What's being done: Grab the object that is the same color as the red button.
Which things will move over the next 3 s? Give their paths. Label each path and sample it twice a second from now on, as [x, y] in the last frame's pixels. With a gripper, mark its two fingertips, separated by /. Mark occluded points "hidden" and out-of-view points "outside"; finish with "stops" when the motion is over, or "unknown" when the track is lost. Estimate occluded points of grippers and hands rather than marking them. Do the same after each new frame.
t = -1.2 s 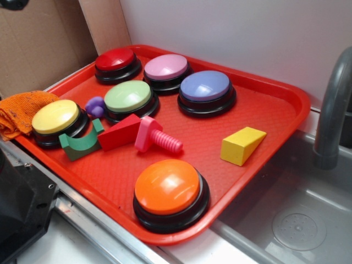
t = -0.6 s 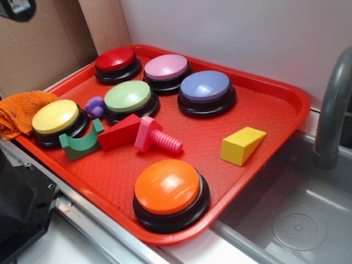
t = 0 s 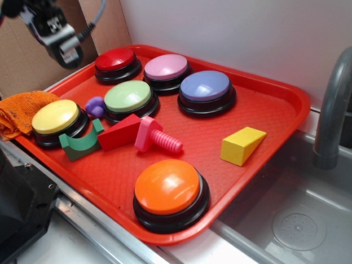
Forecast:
red wedge block: [120, 133] [121, 134] [123, 137] [125, 140] [127, 142] [122, 125] [117, 107]
pink toy bolt: [156, 136] [156, 136] [157, 136] [157, 136] [157, 136] [162, 136] [166, 136]
robot's right gripper: [55, 43]/[75, 59] [87, 80]/[106, 101] [102, 107]/[124, 131] [119, 124]/[138, 149] [127, 136]/[145, 162] [131, 141]/[144, 156] [120, 133]/[130, 143]

